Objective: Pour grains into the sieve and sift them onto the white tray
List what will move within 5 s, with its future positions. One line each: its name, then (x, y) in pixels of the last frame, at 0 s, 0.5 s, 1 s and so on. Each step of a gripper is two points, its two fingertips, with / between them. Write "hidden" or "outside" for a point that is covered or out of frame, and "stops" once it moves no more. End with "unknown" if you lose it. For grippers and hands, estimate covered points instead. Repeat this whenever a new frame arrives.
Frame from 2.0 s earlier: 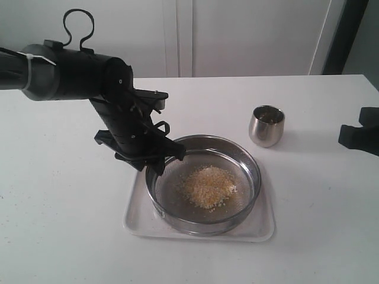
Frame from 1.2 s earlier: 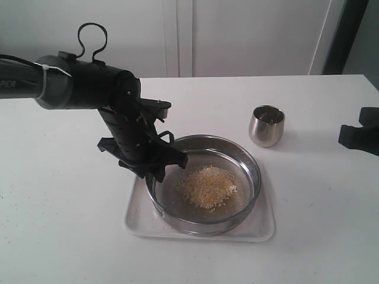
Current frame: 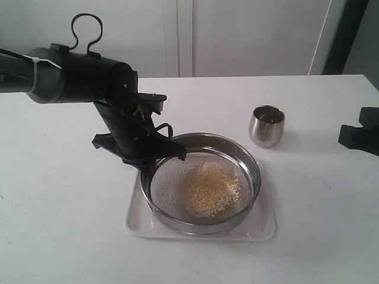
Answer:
round metal sieve: (201, 183) (192, 172) (188, 171) (186, 168) (185, 164) (188, 168) (201, 170) (192, 165) (184, 163) (187, 171) (195, 168)
fine yellow grains: (209, 190) (203, 179) (198, 179) (198, 180) (198, 180) (200, 182) (209, 184) (205, 184) (200, 186) (201, 188) (204, 188)
coarse white grains: (210, 191) (203, 179) (198, 176) (195, 173) (194, 170) (197, 174) (209, 177) (201, 171) (192, 167) (194, 176) (200, 171)
robot's left gripper: (152, 167)/(158, 167) (143, 155)/(148, 155) (142, 153)/(147, 154) (143, 152)/(148, 152) (150, 152)/(156, 152) (142, 153)/(148, 153) (149, 149)/(154, 149) (141, 155)/(146, 155) (142, 151)/(147, 151) (147, 156)/(152, 157) (148, 146)/(153, 146)

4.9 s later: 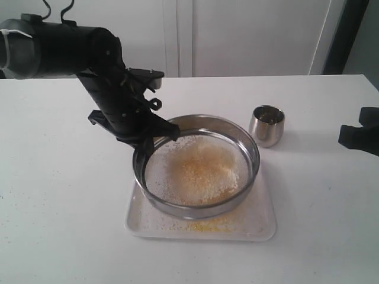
round metal sieve: (196, 167) (191, 171) (192, 159) (201, 180) (197, 167) (194, 171) (193, 154) (196, 158) (201, 169) (209, 177) (203, 176)
fine yellow grains: (204, 187) (203, 190) (204, 190) (206, 193) (206, 193) (205, 195) (207, 196) stops
coarse white grains: (201, 170) (197, 176) (197, 162) (205, 182) (200, 169) (198, 174) (193, 153) (195, 154) (199, 164) (205, 176) (198, 174)
robot's left gripper: (150, 148)/(156, 148) (148, 147)/(153, 148) (149, 145)/(154, 145) (153, 154)/(158, 155) (158, 148)/(163, 148) (158, 145)/(163, 146) (145, 141)/(150, 142) (157, 143)/(162, 144) (158, 149)/(163, 150) (153, 146)/(158, 147) (175, 146)/(180, 146)

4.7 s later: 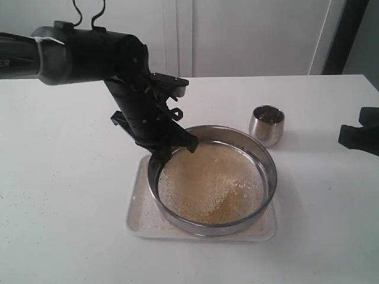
round metal sieve: (212, 180) (198, 172) (184, 164) (191, 156) (203, 170) (202, 180) (188, 167) (193, 160) (187, 158) (173, 161) (188, 156)
coarse white grains: (207, 180) (192, 170) (176, 160) (186, 154) (186, 163) (194, 175) (182, 164) (185, 157) (179, 154) (168, 156) (188, 156)
robot's left gripper: (162, 151)/(167, 152) (154, 151)/(159, 151) (142, 142)/(147, 143) (160, 139)/(165, 139) (155, 152)/(160, 154) (149, 147)/(154, 148) (150, 135)/(155, 137) (156, 128)/(161, 129) (159, 126)/(164, 127) (157, 130)/(162, 131) (142, 128)/(148, 129)

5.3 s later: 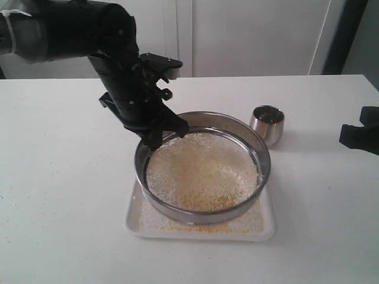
round metal sieve: (203, 168) (199, 167) (198, 164) (199, 155) (208, 166) (216, 180) (197, 173) (189, 170) (183, 167) (201, 156) (189, 166)
coarse white grains: (201, 167) (194, 167) (194, 166) (192, 155) (188, 161) (188, 170) (176, 168) (169, 163) (160, 156) (184, 146) (176, 156)
robot's left gripper: (153, 138)/(158, 139) (153, 144)/(159, 145) (156, 137)/(161, 138) (173, 138)/(178, 139) (161, 149)/(166, 150) (171, 148)/(176, 150) (144, 142)/(149, 143) (144, 140)/(150, 141) (135, 125)/(141, 127) (155, 127)/(160, 128) (145, 140)/(150, 141)

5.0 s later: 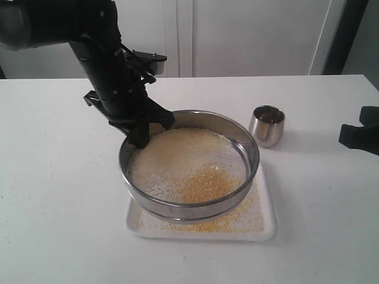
round metal sieve: (189, 166) (165, 160) (105, 143) (112, 128) (116, 116) (107, 120) (100, 131) (101, 137) stops
coarse white grains: (176, 156) (151, 148) (96, 136) (103, 122) (107, 112) (99, 116) (92, 127) (94, 134) (96, 136) stops
robot's left gripper: (145, 140)/(150, 141) (118, 134)/(124, 135) (54, 117)/(60, 117) (71, 105)/(76, 105) (77, 103)/(81, 103) (70, 105)/(74, 106) (64, 122)/(68, 122) (62, 127)/(67, 127) (52, 134)/(74, 134) (48, 134)/(77, 134) (47, 110)/(71, 110)

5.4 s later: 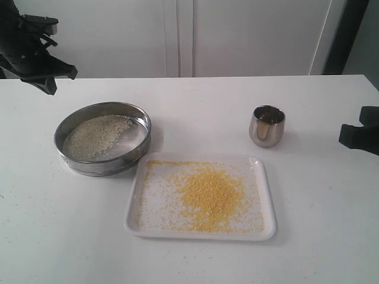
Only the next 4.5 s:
robot's left gripper: (52, 88)/(54, 88) (38, 77)/(40, 77) (7, 77)/(10, 77) outside outside outside outside outside stops

